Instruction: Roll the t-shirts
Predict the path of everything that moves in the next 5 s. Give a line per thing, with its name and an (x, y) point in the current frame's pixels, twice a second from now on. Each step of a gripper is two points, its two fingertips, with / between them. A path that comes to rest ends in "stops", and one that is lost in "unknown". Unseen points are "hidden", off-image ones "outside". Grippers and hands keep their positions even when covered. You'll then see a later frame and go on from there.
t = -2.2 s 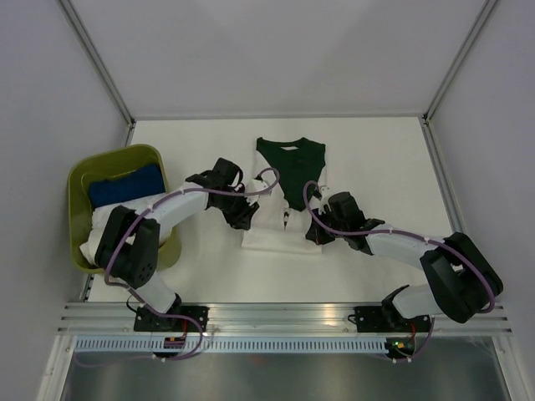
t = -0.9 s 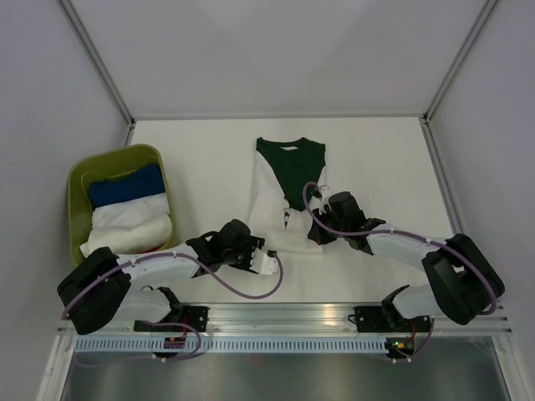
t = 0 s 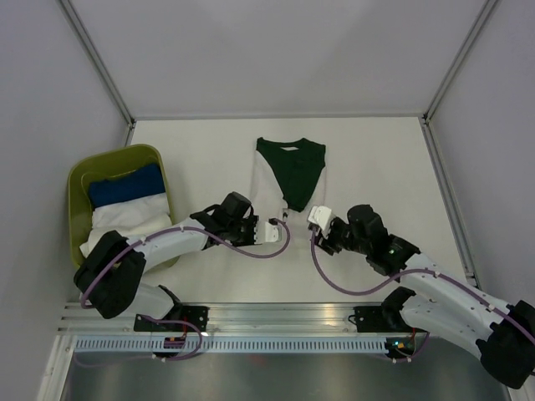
white and green t-shirt: (287, 197) (284, 202) (283, 207) (283, 201) (285, 196) (287, 193) (288, 191) (288, 203) (288, 205) (287, 206) (283, 213)
robot's left gripper: (254, 239)/(254, 239) (255, 243)/(255, 243) (252, 249)/(252, 249) (249, 236)/(250, 239) (253, 231)/(253, 231) (255, 228)/(255, 228) (250, 213)/(252, 218) (244, 218)/(243, 238) (254, 236)/(250, 254) (251, 236)/(251, 236) (247, 237)/(247, 238)
robot's right gripper: (310, 240)/(315, 226) (312, 243)/(312, 241) (312, 250)/(312, 250) (313, 239)/(314, 237) (319, 239)/(324, 225) (315, 246)/(318, 230) (314, 235)/(314, 235) (304, 245)/(304, 245) (306, 246)/(306, 246) (308, 247)/(308, 247) (311, 236)/(315, 232)

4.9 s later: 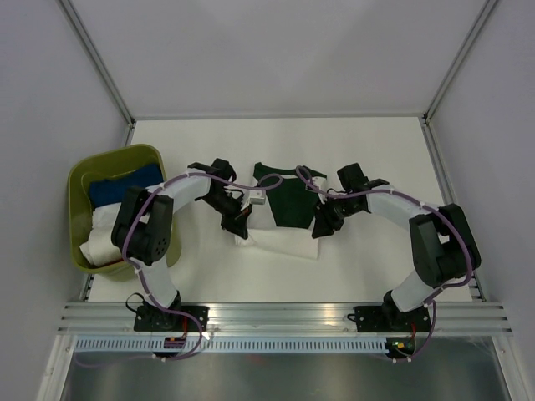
white and green t-shirt: (283, 213) (283, 213) (287, 212) (287, 209) (287, 208) (286, 208) (288, 212) (290, 214) (289, 220) stops
robot's left gripper: (248, 237)/(248, 237) (248, 231)/(247, 237) (250, 228)/(250, 228) (250, 225)/(250, 225) (250, 225)/(251, 226) (249, 215)/(251, 224) (249, 223)/(245, 247) (252, 232)/(252, 232) (250, 230)/(250, 230) (256, 226)/(255, 227) (255, 224)/(255, 227)
robot's right gripper: (312, 236)/(315, 232) (310, 241)/(310, 241) (317, 239)/(317, 239) (321, 219)/(331, 209) (308, 258)/(311, 237) (308, 245)/(308, 245) (305, 252)/(305, 252) (308, 249)/(308, 249) (308, 249)/(308, 249) (319, 238)/(322, 238) (315, 236)/(324, 233)

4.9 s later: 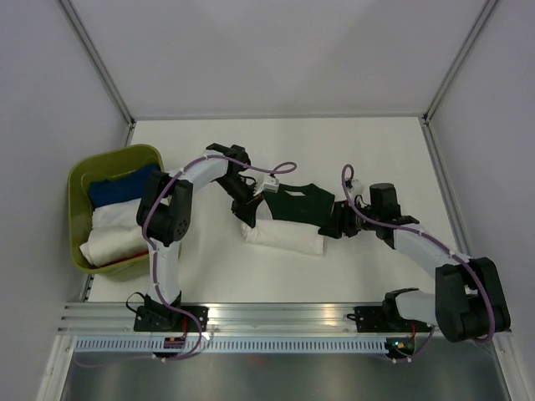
white and green t-shirt: (291, 220) (292, 216) (294, 212) (295, 210) (294, 208) (290, 210) (279, 228) (275, 236) (281, 228) (282, 226) (279, 232)
robot's left gripper: (255, 225)/(255, 226) (254, 216)/(254, 221) (254, 205)/(255, 217) (263, 221)/(258, 241) (262, 222)/(262, 222) (260, 220)/(260, 220) (249, 232)/(249, 232) (241, 231)/(239, 239) (249, 227)/(249, 227) (250, 223)/(250, 223) (243, 233)/(244, 234)
robot's right gripper: (318, 231)/(328, 228) (320, 230)/(320, 230) (322, 229)/(322, 229) (323, 229)/(323, 229) (331, 211)/(340, 208) (316, 248)/(322, 232) (310, 243)/(310, 243) (309, 248)/(309, 248) (308, 245)/(313, 242) (308, 235)/(308, 235) (308, 245)/(308, 245)

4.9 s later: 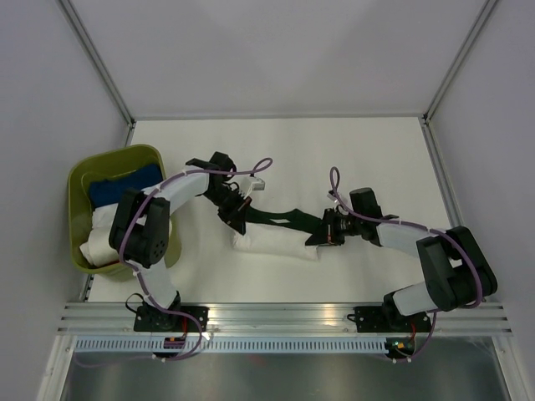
white and green t-shirt: (279, 233) (279, 228) (279, 223) (282, 218) (281, 217) (274, 224) (270, 231) (270, 231) (271, 228) stops
robot's left gripper: (244, 232)/(244, 232) (240, 218)/(246, 225) (249, 222)/(248, 247) (252, 220)/(250, 228) (253, 213)/(253, 213) (249, 225)/(249, 225) (243, 229)/(243, 229) (243, 220)/(241, 235) (245, 219)/(245, 221) (240, 216)/(242, 230) (265, 201)/(260, 228)
robot's right gripper: (307, 243)/(307, 243) (308, 234)/(308, 234) (308, 232)/(308, 232) (307, 231)/(307, 231) (317, 206)/(329, 203) (303, 242)/(311, 224) (302, 239)/(303, 237) (301, 244)/(302, 243) (302, 238)/(306, 237) (302, 228)/(304, 228) (303, 222)/(303, 222)

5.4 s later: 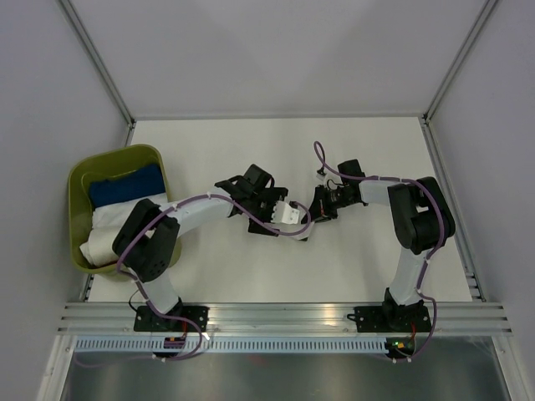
white and green t-shirt: (270, 224) (272, 223) (273, 223) (271, 225) (265, 221) (238, 184) (193, 176) (144, 173) (129, 183) (130, 199) (130, 206)
robot's left gripper: (275, 204)/(269, 230) (279, 201)/(272, 226) (278, 204)/(272, 228) (275, 216)/(270, 233) (264, 219)/(263, 229) (238, 179)/(241, 186) (165, 123)/(171, 130) (116, 152)/(124, 159) (120, 178)/(126, 185) (129, 206)/(133, 213) (126, 201)/(136, 221)
robot's right gripper: (304, 222)/(304, 222) (304, 223)/(304, 223) (304, 222)/(306, 223) (316, 207)/(323, 210) (322, 199)/(329, 201) (325, 196)/(333, 198) (326, 204)/(334, 206) (326, 203)/(334, 205) (326, 207)/(334, 209) stops

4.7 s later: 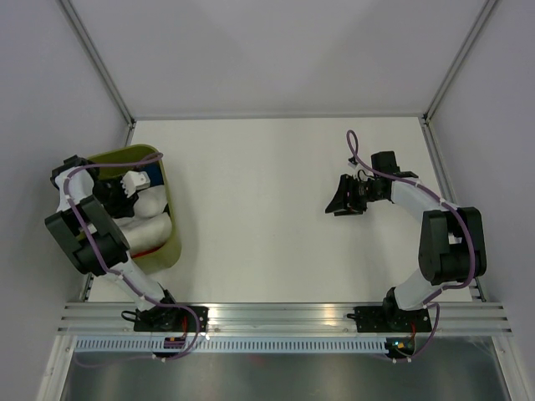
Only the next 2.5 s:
robot's left gripper: (131, 208)/(134, 215) (122, 195)/(133, 216) (101, 193)/(101, 193) (81, 203)/(98, 208) (35, 203)/(74, 199) (57, 245)/(90, 231)
robot's right gripper: (326, 210)/(334, 213) (326, 210)/(334, 213) (327, 206)/(335, 209) (327, 206)/(336, 208) (365, 155)/(386, 158) (383, 137)/(406, 142)

